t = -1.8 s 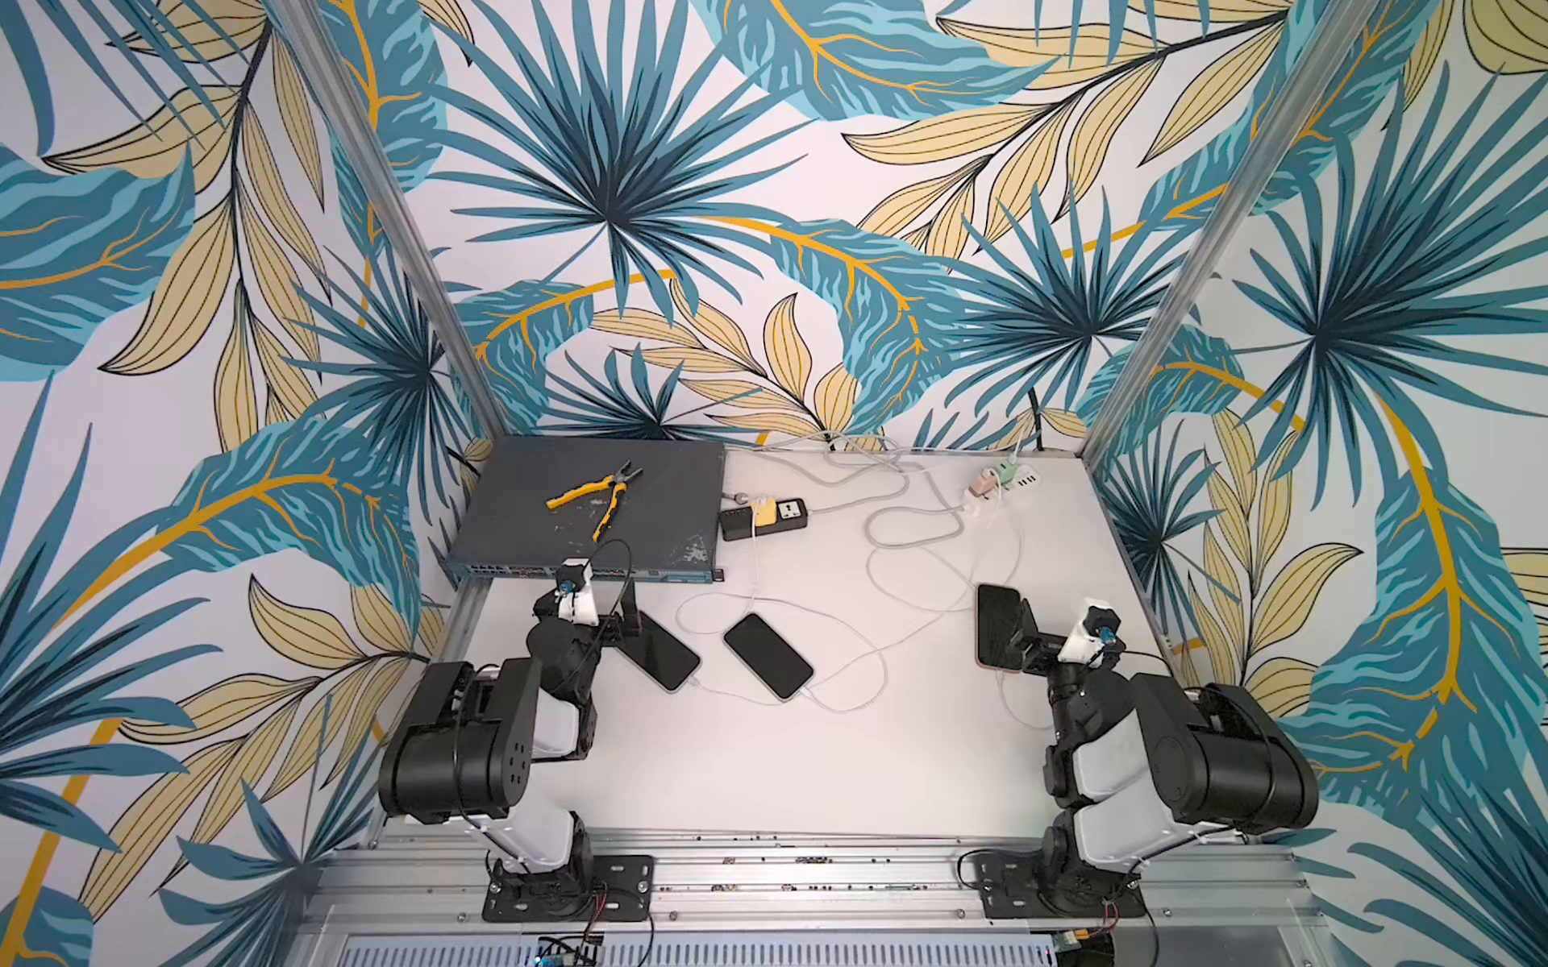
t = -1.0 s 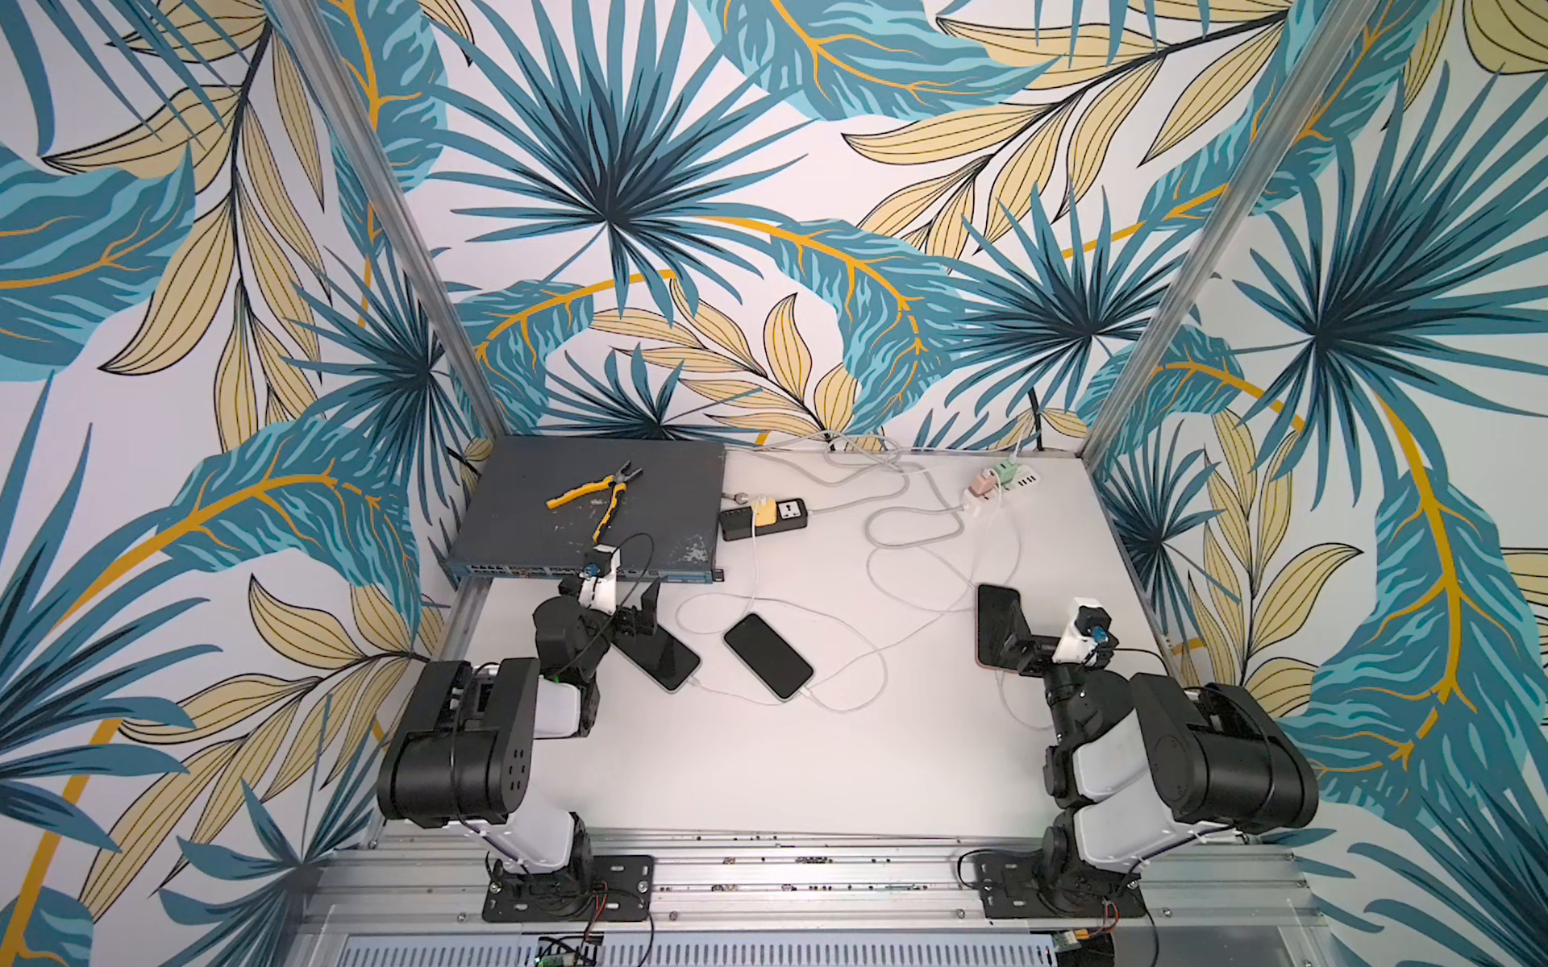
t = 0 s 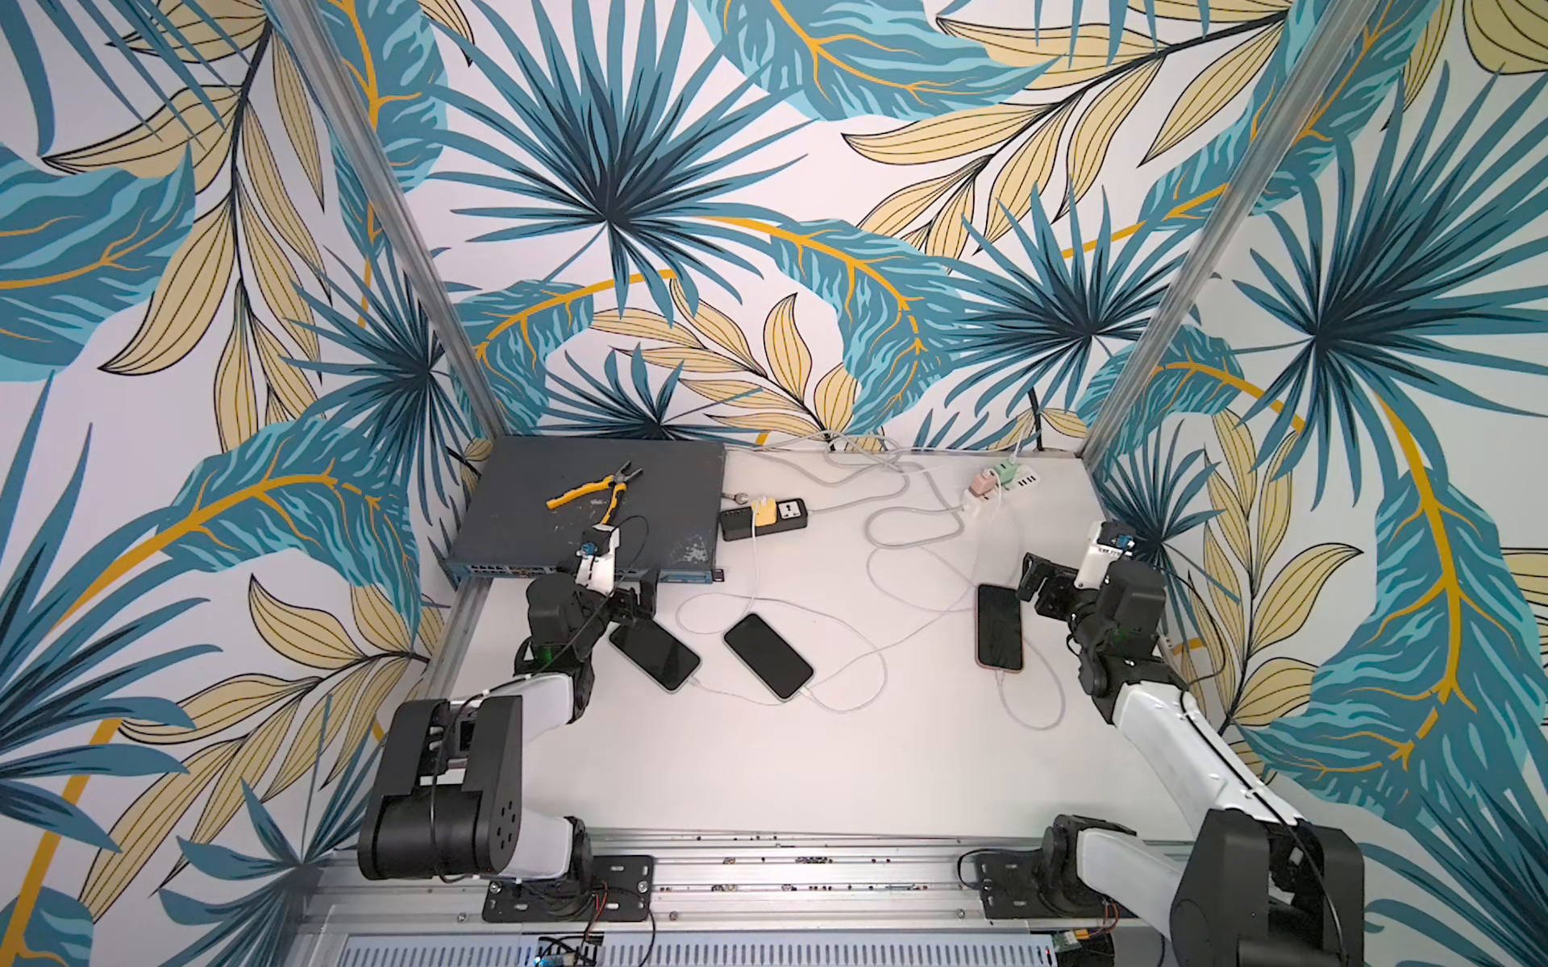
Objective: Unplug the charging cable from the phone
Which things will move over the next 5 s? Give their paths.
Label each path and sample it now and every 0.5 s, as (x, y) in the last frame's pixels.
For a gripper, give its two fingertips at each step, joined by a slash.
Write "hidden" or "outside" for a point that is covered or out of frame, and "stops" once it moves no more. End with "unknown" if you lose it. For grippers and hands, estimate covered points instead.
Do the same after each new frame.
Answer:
phone in pink case: (999, 626) (999, 626) (999, 626) (999, 626) (998, 619) (967, 590) (885, 553) (828, 556) (796, 571) (781, 585) (776, 590)
white cable of pink phone: (977, 624) (977, 624) (977, 624) (977, 624) (977, 621) (967, 612) (939, 603) (914, 604) (900, 607) stops
robot's left gripper: (601, 553)/(658, 566) (607, 546)/(662, 560) (604, 553)/(659, 568) (598, 553)/(653, 567) (594, 553)/(650, 567) (602, 543)/(656, 559) (660, 508)/(699, 528) (739, 530)/(758, 549) (767, 544)/(778, 564) stops
robot's right gripper: (1027, 558)/(1087, 574) (1006, 593)/(1063, 617) (974, 635)/(1032, 648) (968, 642)/(1027, 651) (975, 639)/(1020, 645) (950, 600)/(991, 605) (868, 573)/(892, 565) (821, 580)/(829, 564) (798, 596)/(798, 576) (782, 610)/(780, 590) (779, 614)/(776, 592)

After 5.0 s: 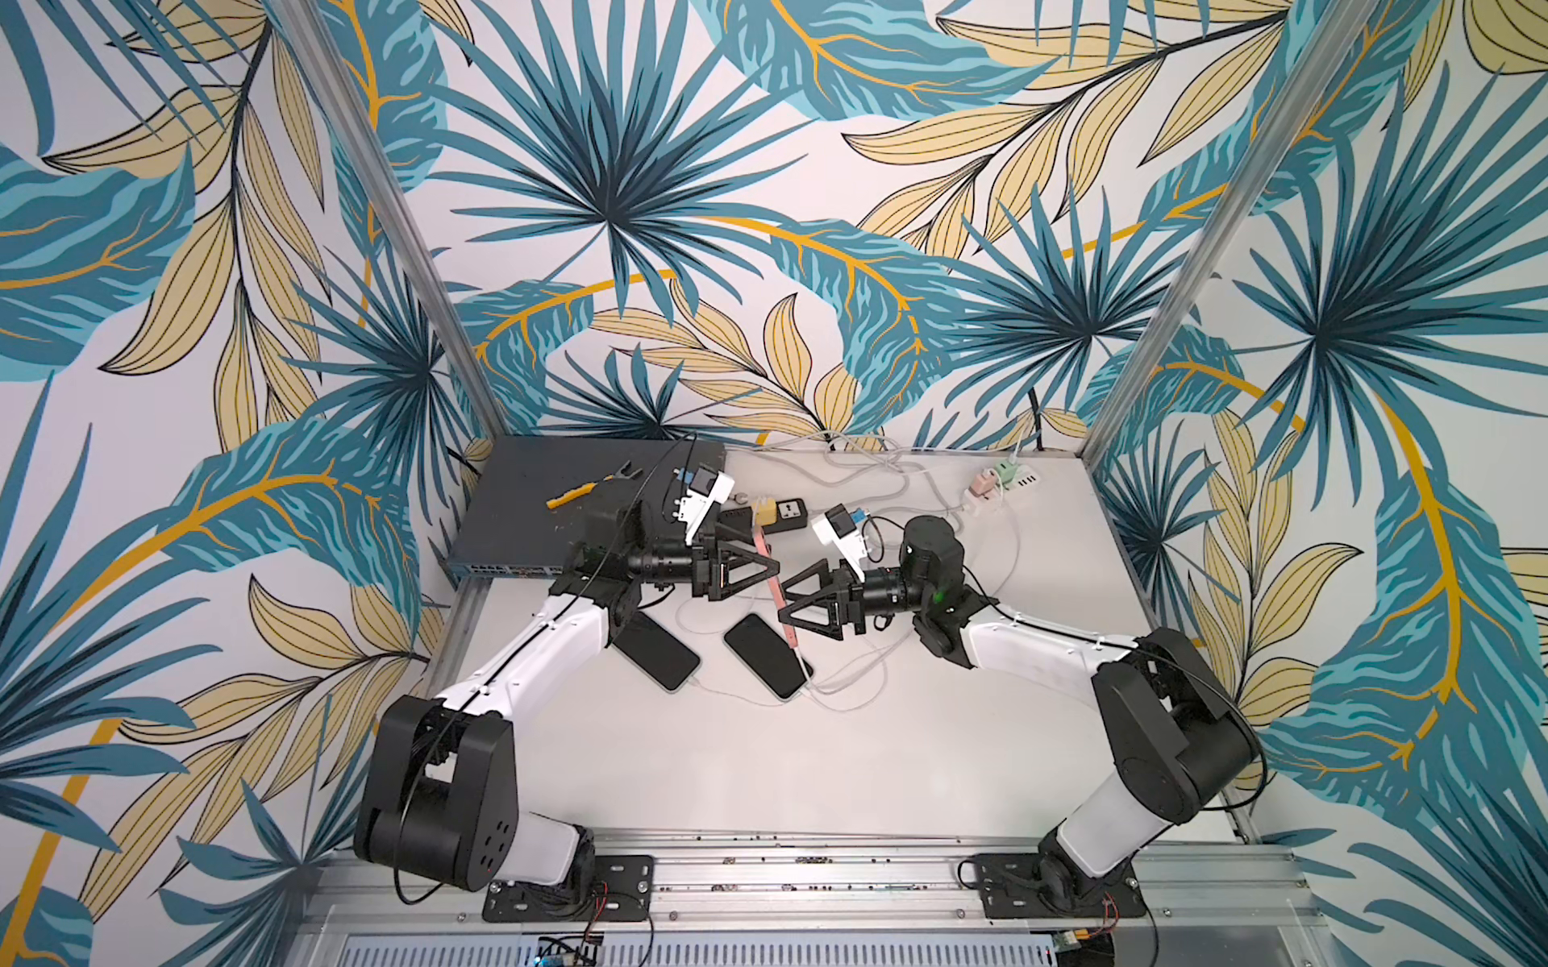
phone in pink case: (776, 590) (774, 592) (757, 573) (755, 569) stops
white cable of pink phone: (890, 614) (890, 614) (885, 609) (885, 609) (885, 609) (885, 609) (891, 604) (902, 598) (920, 591) stops
robot's left gripper: (772, 552)/(779, 568) (772, 554)/(779, 571) (750, 541)/(757, 556) (748, 536)/(755, 552) (747, 536)/(754, 551) stops
robot's right gripper: (779, 614)/(776, 592) (781, 624)/(782, 593) (795, 659)/(798, 633) (788, 654)/(789, 640) (784, 648)/(784, 646) (783, 647)/(783, 645) (786, 648)/(786, 646) (826, 586)/(828, 585) (888, 571)/(892, 570) (860, 573)/(892, 569) (801, 581)/(839, 558)

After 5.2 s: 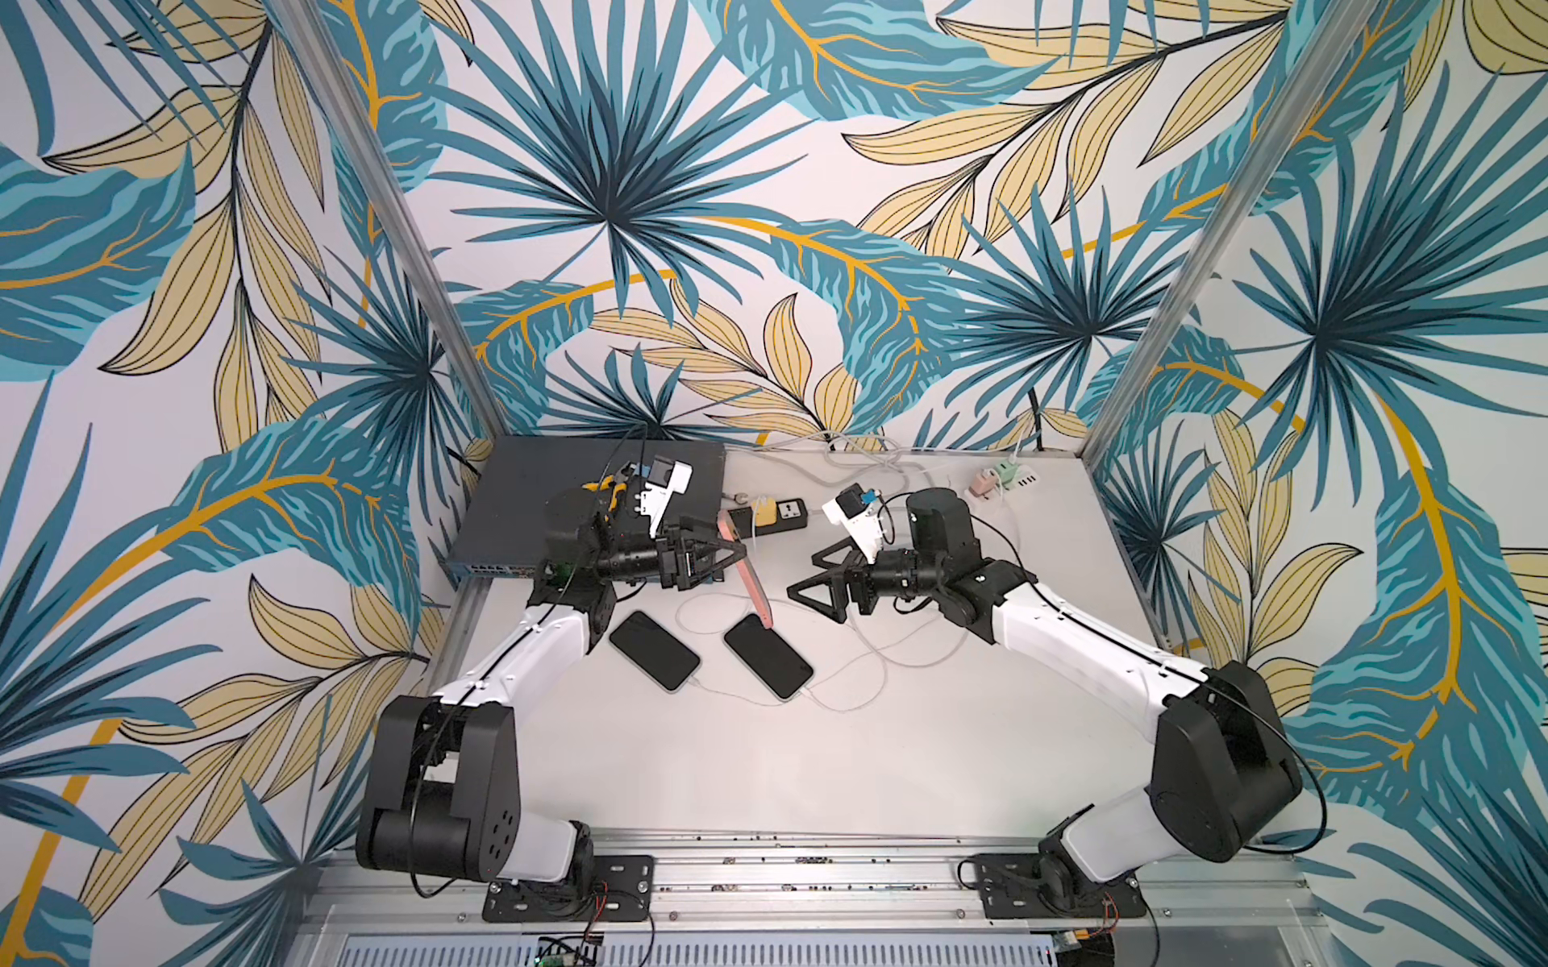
phone in pink case: (745, 568) (745, 571) (745, 572) (746, 575) (761, 584) (815, 593) (868, 601) (910, 637) (921, 661) stops
robot's right gripper: (789, 592)/(812, 561) (771, 601)/(774, 564) (744, 602)/(745, 566) (742, 599)/(743, 573) (750, 611)/(755, 586) (778, 587)/(805, 572) (841, 614)/(884, 608) (891, 659)/(937, 656) (899, 682)/(945, 679) (881, 668)/(939, 659) (792, 653)/(843, 627)

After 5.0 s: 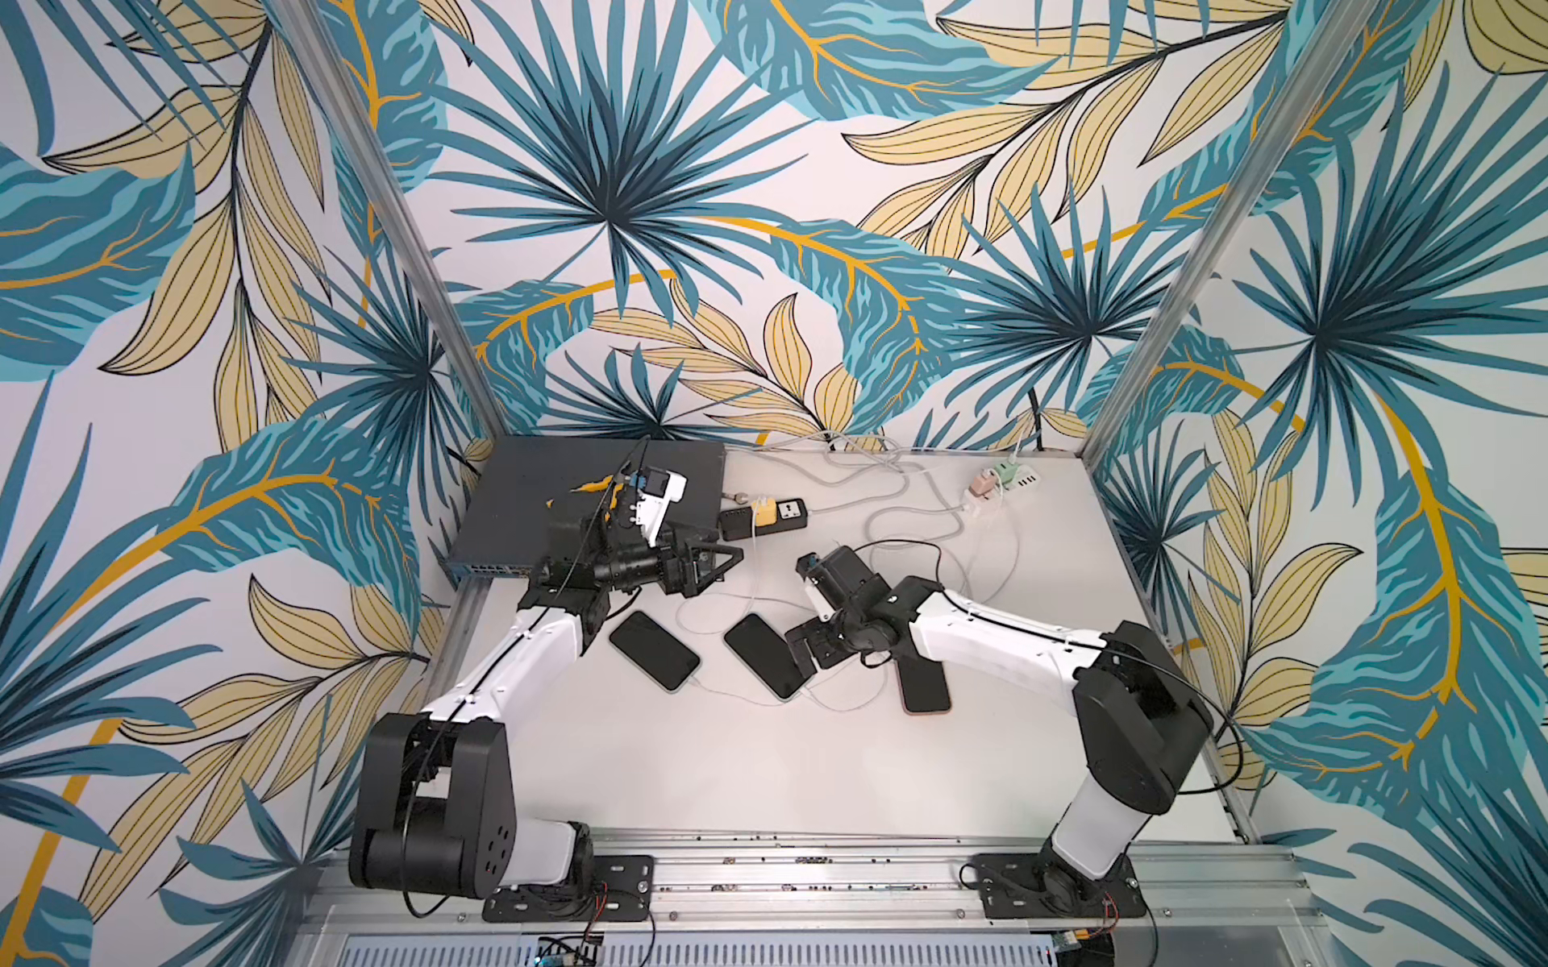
phone in pale blue case: (767, 655) (767, 655) (767, 655) (767, 655) (771, 639) (777, 612) (773, 596) (766, 591) stops
robot's left gripper: (717, 534)/(741, 553) (716, 534)/(739, 553) (714, 535)/(738, 553) (714, 536)/(738, 553) (714, 536)/(738, 553) (715, 536)/(738, 553) (720, 535)/(739, 552) (736, 540)/(746, 560) (753, 549)/(758, 569) stops
robot's right gripper: (792, 653)/(843, 627) (751, 674)/(795, 637) (751, 683)/(792, 644) (758, 678)/(790, 646) (759, 671)/(791, 642) (760, 631)/(793, 613) (767, 611)/(784, 599) (766, 608)/(770, 595) stops

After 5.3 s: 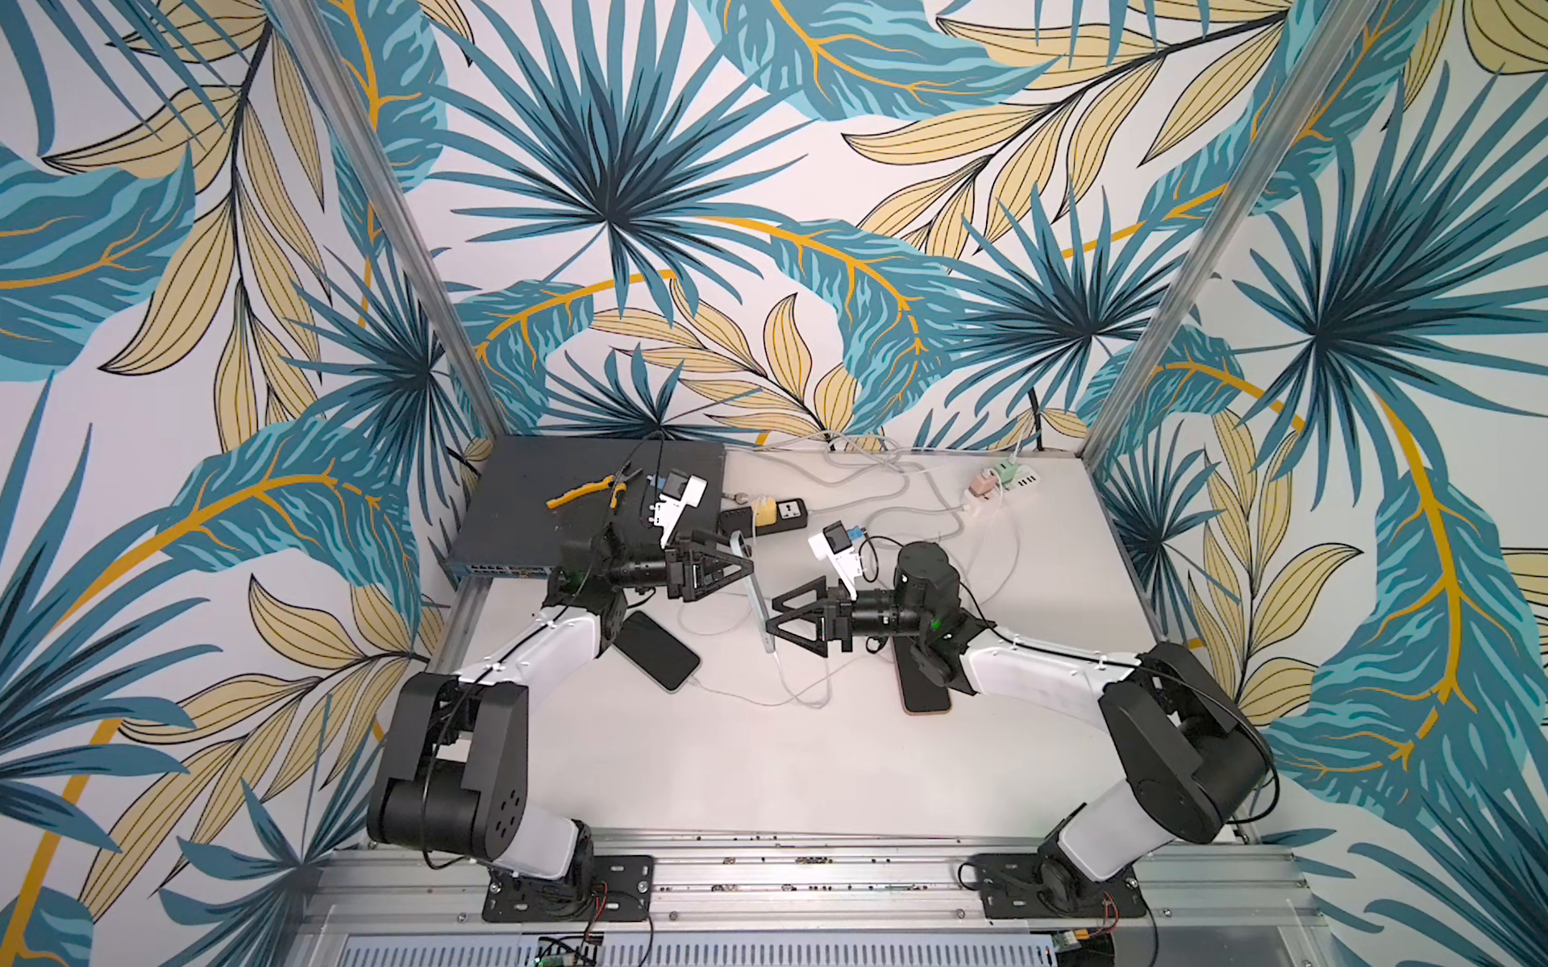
robot's right gripper: (767, 625)/(773, 605) (773, 646)/(777, 631) (771, 660)/(773, 651) (767, 666)/(768, 662) (764, 669)/(765, 666) (764, 667)/(764, 666) (765, 672)/(765, 670) (768, 655)/(769, 654) (766, 659)/(775, 650) (754, 666)/(771, 636) (741, 640)/(751, 606)

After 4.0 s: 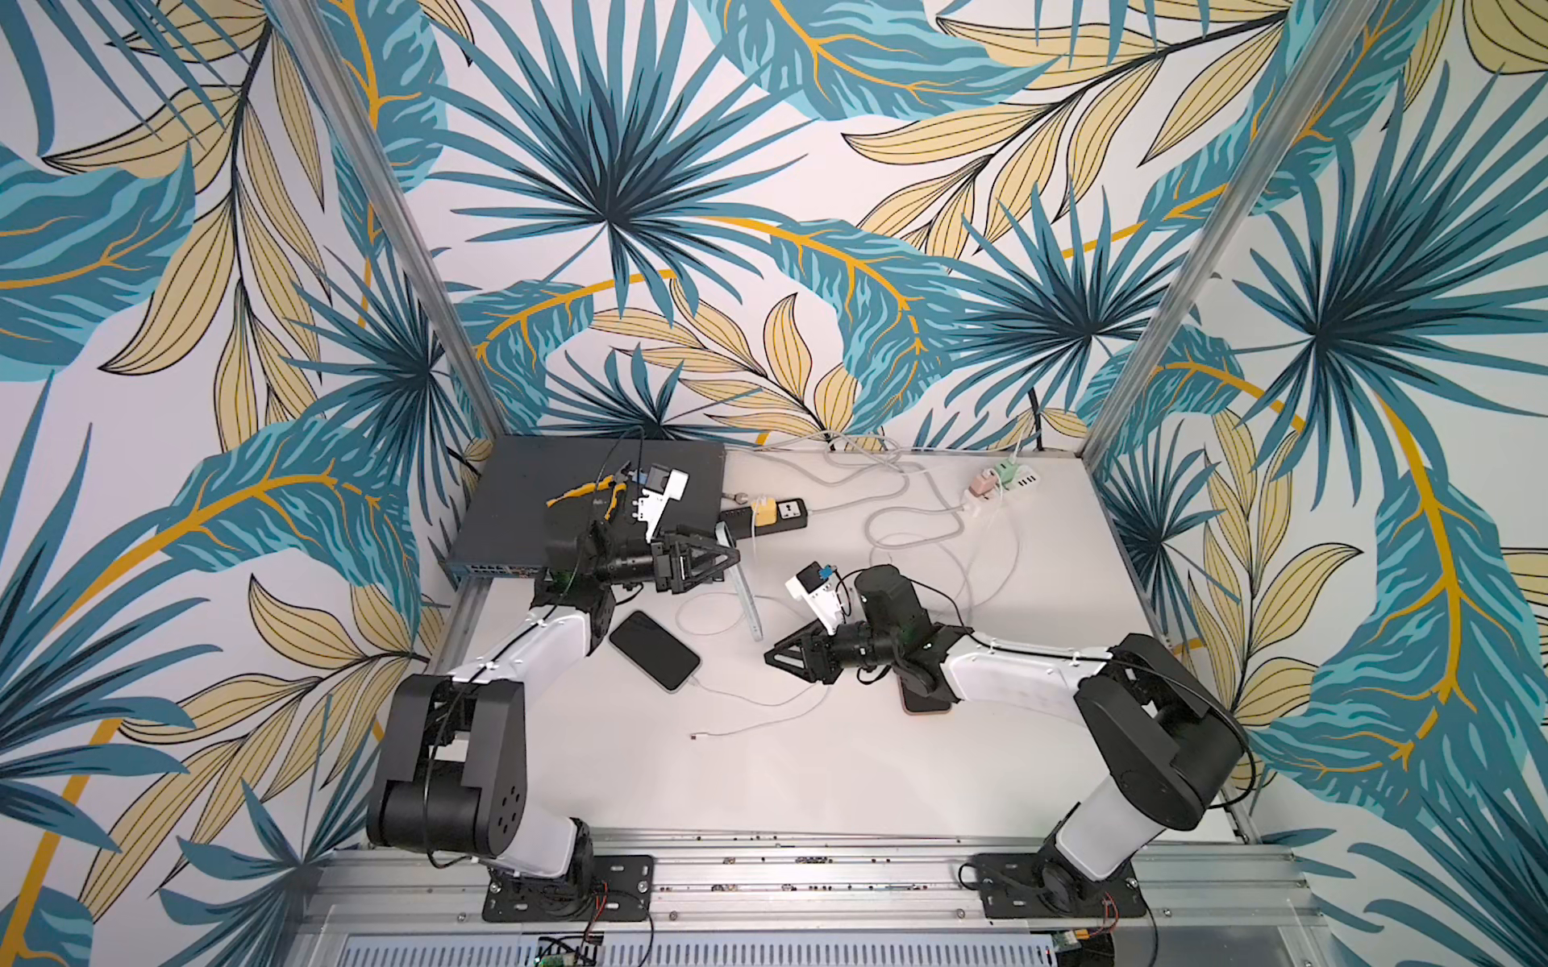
phone in pale blue case: (740, 580) (740, 580) (740, 580) (740, 580) (740, 580) (743, 585) (762, 595) (791, 612) (811, 634) (827, 654) (827, 658)
robot's left gripper: (734, 542)/(737, 554) (734, 541)/(737, 554) (735, 542)/(736, 557) (735, 541)/(735, 557) (735, 541)/(735, 558) (735, 538)/(735, 559) (708, 529)/(718, 545) (691, 530)/(715, 542) stops
robot's right gripper: (766, 659)/(775, 650) (754, 666)/(771, 636) (741, 640)/(751, 606) (736, 632)/(742, 600) (737, 627)/(742, 601) (740, 633)/(745, 608) (751, 636)/(766, 615) (777, 650)/(808, 632) (808, 674)/(847, 656) (819, 690)/(859, 671) (810, 690)/(860, 665)

